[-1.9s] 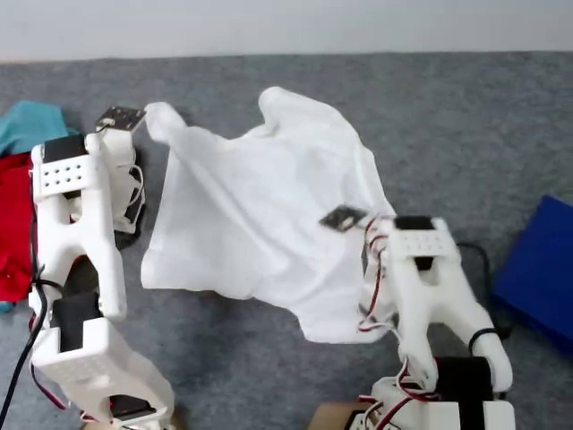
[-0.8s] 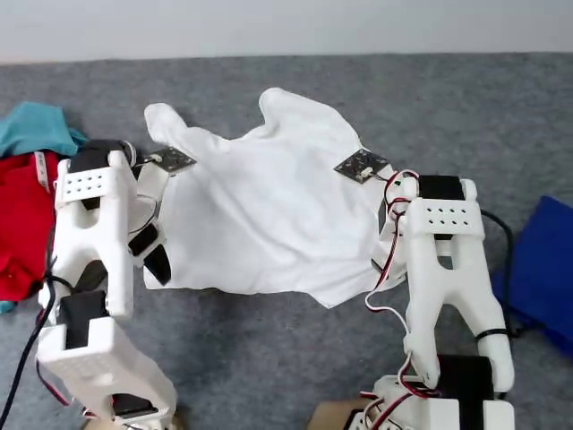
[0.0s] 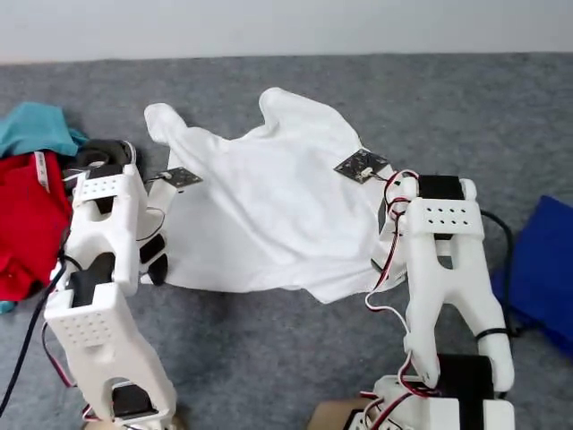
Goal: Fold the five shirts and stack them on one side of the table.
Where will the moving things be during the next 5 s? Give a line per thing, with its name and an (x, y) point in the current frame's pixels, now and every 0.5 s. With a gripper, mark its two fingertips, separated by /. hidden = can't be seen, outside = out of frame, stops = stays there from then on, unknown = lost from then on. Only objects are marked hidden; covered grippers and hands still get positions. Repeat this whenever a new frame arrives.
white printed T-shirt: (273, 207) (280, 179) (273, 154) (282, 209) (291, 264) (295, 248) (299, 233) (303, 217) (312, 237) (313, 247) (312, 248)
left gripper: (158, 285)/(151, 282) (170, 216)/(163, 216) (119, 112)/(125, 121) (61, 168)/(74, 175) (4, 224)/(23, 228) (47, 182)/(65, 187) (91, 140)/(106, 145) (134, 98)/(148, 104) (124, 106)/(152, 131) (123, 177)/(128, 188) (139, 260)/(121, 245)
right gripper: (394, 276)/(401, 276) (409, 220)/(417, 220) (461, 166)/(471, 161) outside outside outside outside (473, 150)/(483, 140) (473, 150)/(483, 140) (467, 158)/(475, 149) (462, 165)/(468, 158)

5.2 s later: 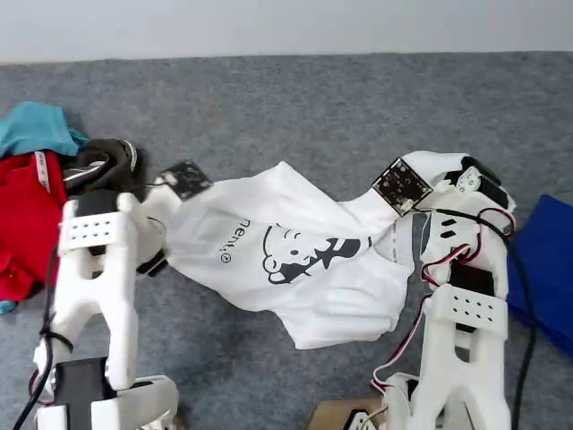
white printed T-shirt: (312, 248) (311, 246) (304, 239) (307, 241) stops
left gripper: (152, 276)/(140, 256) (160, 256)/(153, 253) (139, 239)/(132, 239) (144, 236)/(133, 241) (137, 234)/(120, 246) (127, 240)/(103, 252) (124, 242)/(103, 252) (122, 247)/(104, 253) (121, 248)/(103, 253) (124, 247)/(106, 252) (126, 245)/(108, 251)
right gripper: (462, 165)/(468, 158) (462, 165)/(468, 158) (462, 165)/(468, 158) (467, 189)/(496, 167) (445, 235)/(482, 208) (414, 282)/(445, 274) (372, 318)/(399, 307) (342, 325)/(365, 314) (337, 293)/(355, 285) (345, 276)/(361, 264) (348, 319)/(366, 309)

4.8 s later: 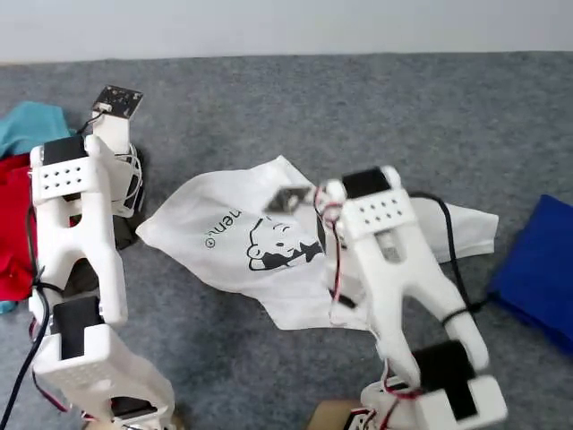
white printed T-shirt: (310, 242) (310, 242) (310, 242) (310, 242) (310, 242) (310, 242) (310, 242) (310, 240) (314, 230) (327, 228) (327, 228)
left gripper: (126, 245)/(108, 251) (126, 245)/(108, 251) (127, 245)/(109, 252) (128, 246)/(110, 252) (128, 246)/(110, 253) (129, 247)/(111, 254) (129, 248)/(111, 254) (129, 248)/(112, 254) (133, 243)/(119, 245) (154, 229)/(131, 242) (173, 265)/(154, 259)
right gripper: (346, 305)/(363, 294) (350, 339)/(371, 331) (348, 343)/(368, 334) (347, 337)/(363, 332) (345, 332)/(357, 330) (342, 329)/(352, 328) (340, 327)/(348, 326) (349, 302)/(356, 301) (384, 265)/(391, 264) (418, 256)/(425, 256) (417, 260)/(424, 260)

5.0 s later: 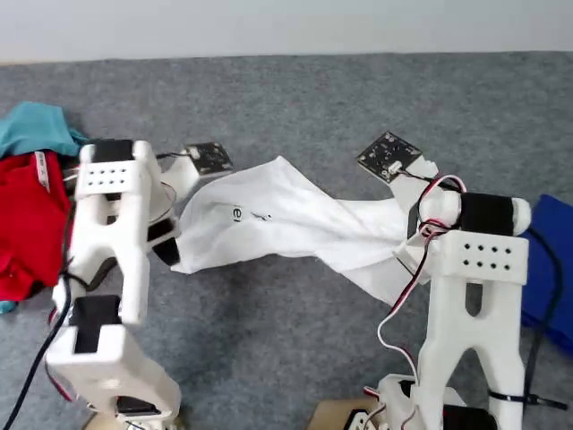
white printed T-shirt: (327, 228) (328, 228) (329, 228) (334, 231) (338, 233) (338, 232) (338, 231) (339, 233) (340, 236) stops
left gripper: (173, 265)/(154, 259) (181, 259)/(166, 254) (179, 254)/(170, 251) (161, 242)/(152, 241) (165, 242)/(157, 242) (166, 231)/(158, 231) (163, 216)/(155, 217) (176, 244)/(167, 239) (193, 283)/(182, 271) (208, 313)/(194, 297) (210, 306)/(199, 297)
right gripper: (417, 260)/(424, 260) (422, 257)/(429, 257) (432, 255)/(440, 255) (445, 253)/(452, 253) (451, 253)/(458, 253) stops

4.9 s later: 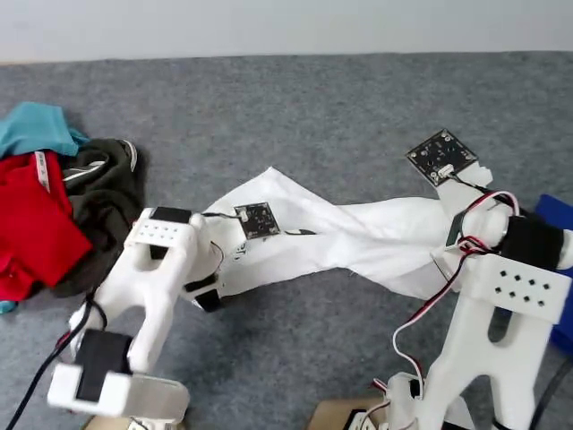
white printed T-shirt: (340, 239) (340, 237) (345, 228) (334, 185) (321, 201) (309, 241) (308, 270) (326, 258) (313, 249) (304, 212) (300, 182)
left gripper: (210, 311)/(199, 300) (210, 288)/(201, 282) (205, 241)/(195, 240) (178, 144)/(178, 152) (122, 101)/(137, 124) (69, 147)/(90, 175) (51, 192)/(71, 218) (133, 171)/(146, 185) (167, 161)/(180, 168) (163, 105)/(175, 114) (163, 66)/(175, 76)
right gripper: (452, 253)/(459, 253) (452, 253)/(459, 253) (461, 239)/(468, 239) (512, 183)/(522, 180) (563, 154)/(565, 147) outside outside (546, 153)/(549, 145) (484, 132)/(493, 125) (471, 85)/(481, 76) (465, 45)/(475, 35)

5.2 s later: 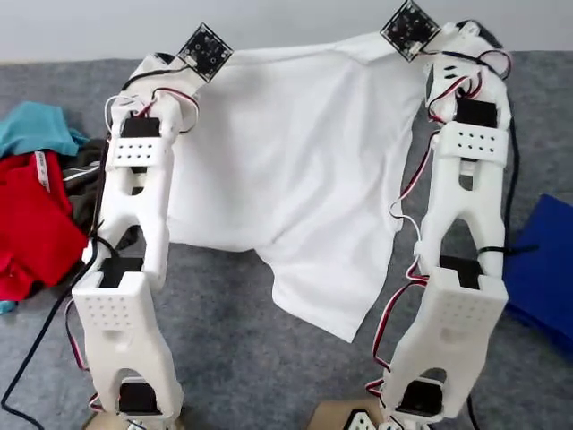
white printed T-shirt: (300, 173) (297, 179) (294, 186) (291, 196) (291, 221) (288, 229) (285, 232) (281, 232) (274, 231) stops
left gripper: (162, 55)/(175, 64) (168, 71)/(176, 80) (174, 87)/(177, 96) (175, 114)/(174, 121) (159, 185)/(152, 186) (150, 202)/(142, 204) (147, 212)/(137, 216) (145, 211)/(131, 222) (135, 200)/(117, 219) (136, 185)/(117, 198) (186, 179)/(167, 185)
right gripper: (461, 30)/(471, 21) (447, 56)/(456, 48) (432, 81)/(441, 76) (421, 112)/(429, 109) (419, 164)/(427, 164) (407, 227)/(416, 227) (402, 261)/(414, 260) (402, 258)/(423, 256) (398, 245)/(426, 244) (389, 218)/(415, 215) (355, 204)/(378, 200)

